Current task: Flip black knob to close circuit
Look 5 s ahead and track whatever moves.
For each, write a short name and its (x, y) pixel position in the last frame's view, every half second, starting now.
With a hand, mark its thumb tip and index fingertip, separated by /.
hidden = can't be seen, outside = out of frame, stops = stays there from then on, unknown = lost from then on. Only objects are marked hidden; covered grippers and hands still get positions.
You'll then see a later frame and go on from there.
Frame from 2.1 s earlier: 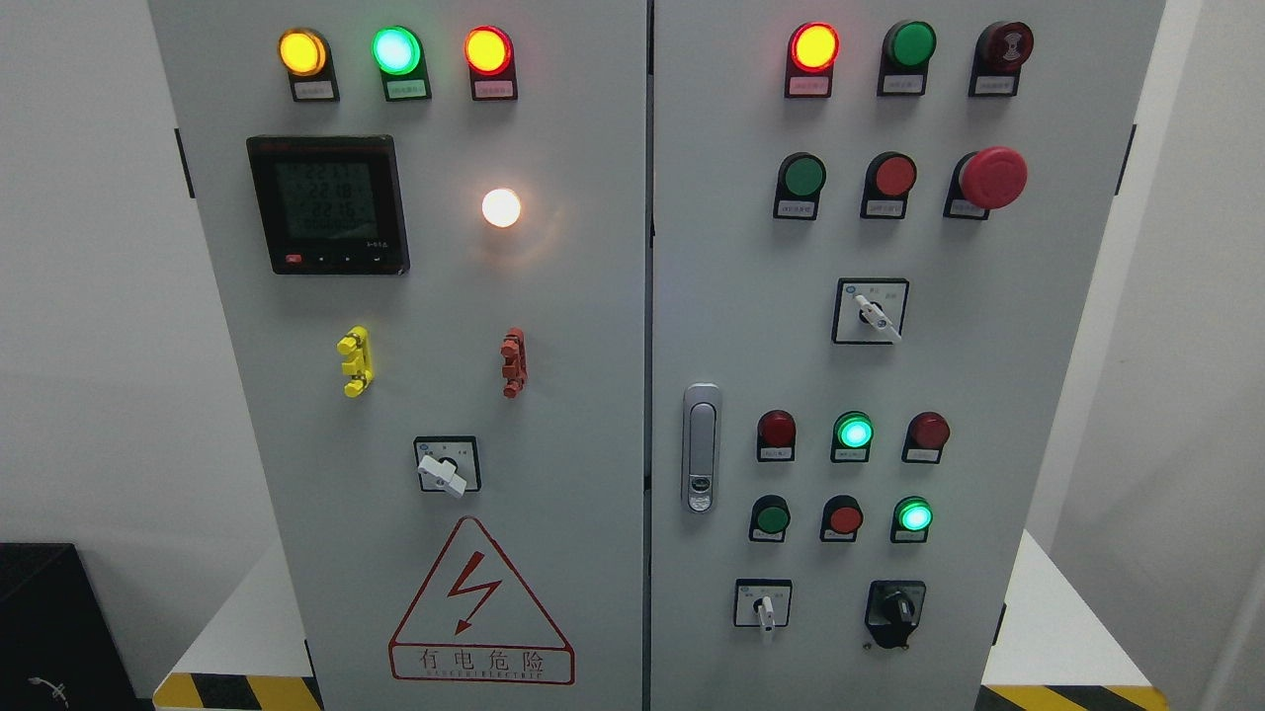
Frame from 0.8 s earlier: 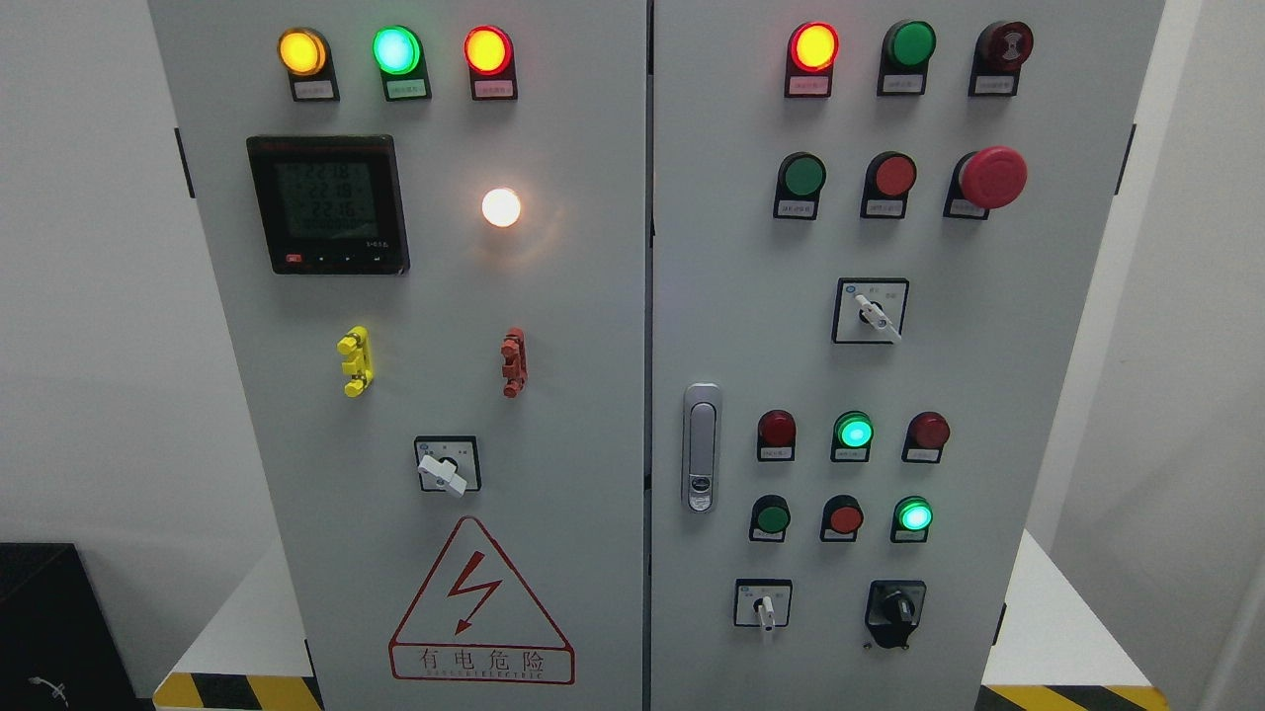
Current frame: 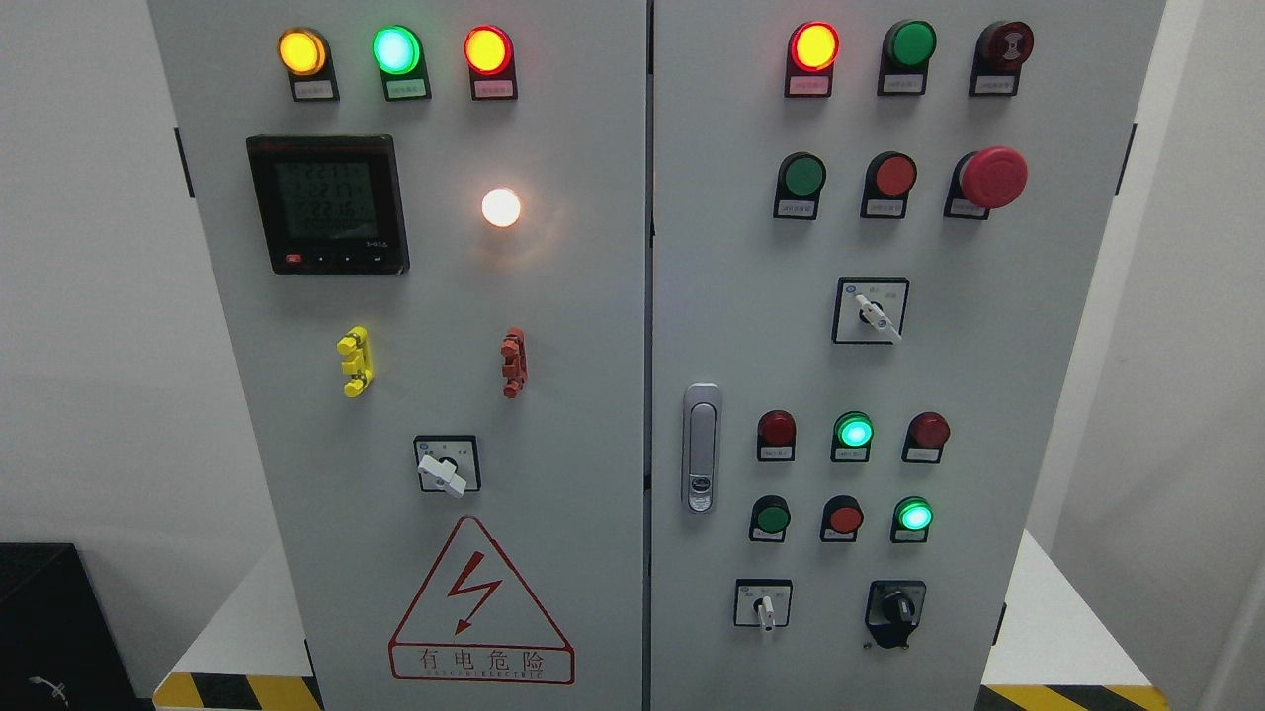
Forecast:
right robot hand: outside outside outside outside outside outside outside outside (844, 699)/(917, 705) (859, 678)/(919, 701) (877, 660)/(934, 703)

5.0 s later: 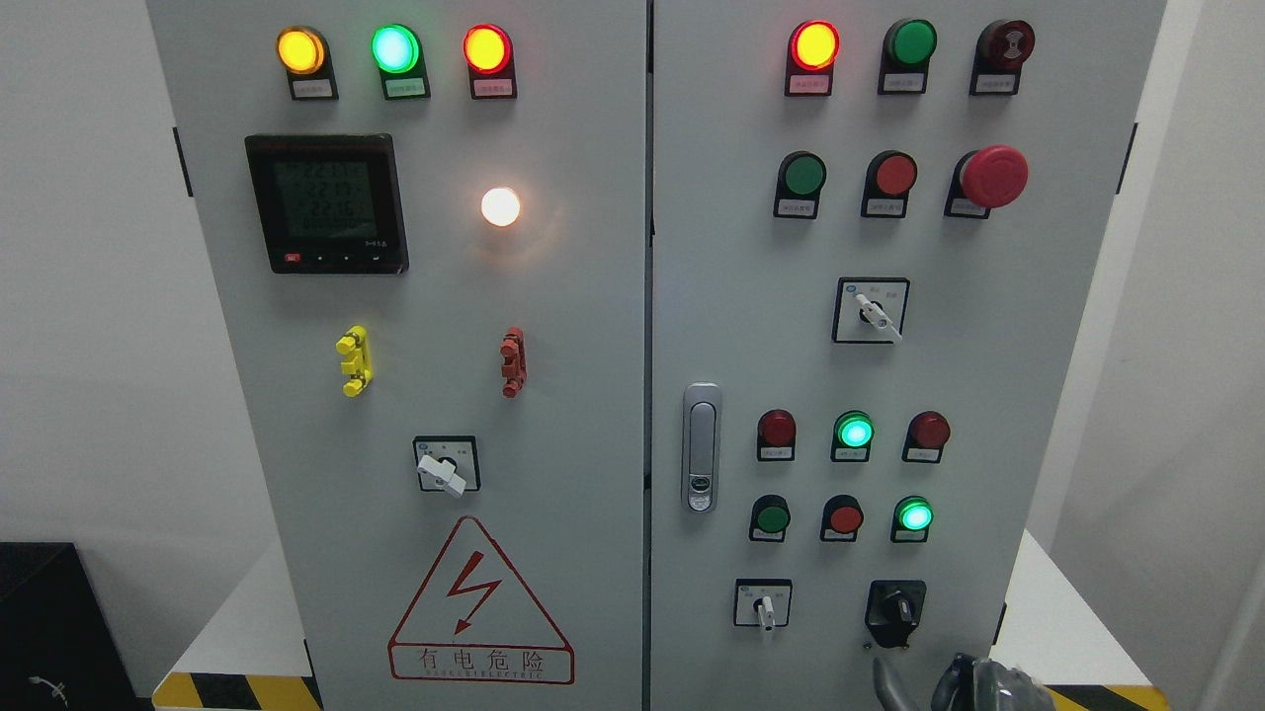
right robot hand: (878, 660)/(935, 703) (885, 646)/(947, 691) (887, 639)/(947, 684) (883, 636)/(947, 679) (882, 633)/(947, 675) (885, 632)/(951, 675) (894, 634)/(960, 673) (906, 639)/(969, 673) (910, 639)/(973, 672) stops

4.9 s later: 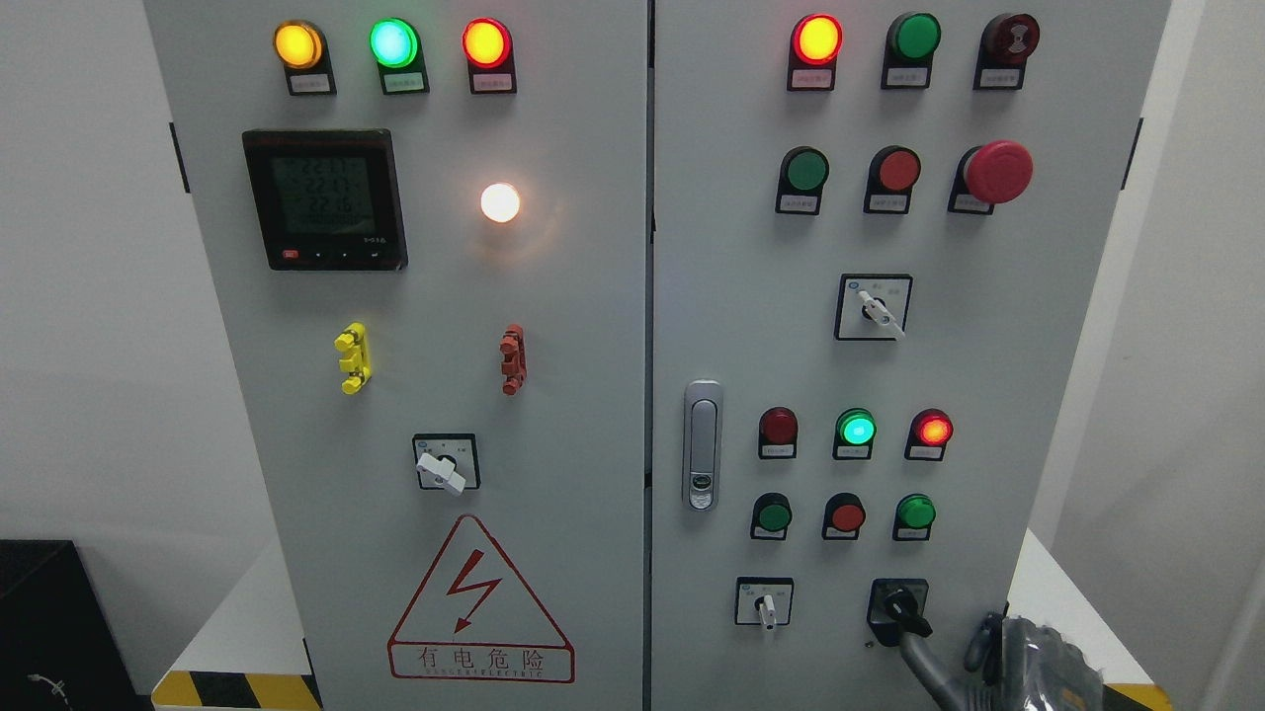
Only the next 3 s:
right robot hand: (909, 638)/(971, 664) (901, 634)/(965, 662) (889, 630)/(953, 666) (876, 640)/(935, 675) (864, 663)/(925, 691) (880, 680)/(924, 680) (897, 697)/(923, 668)

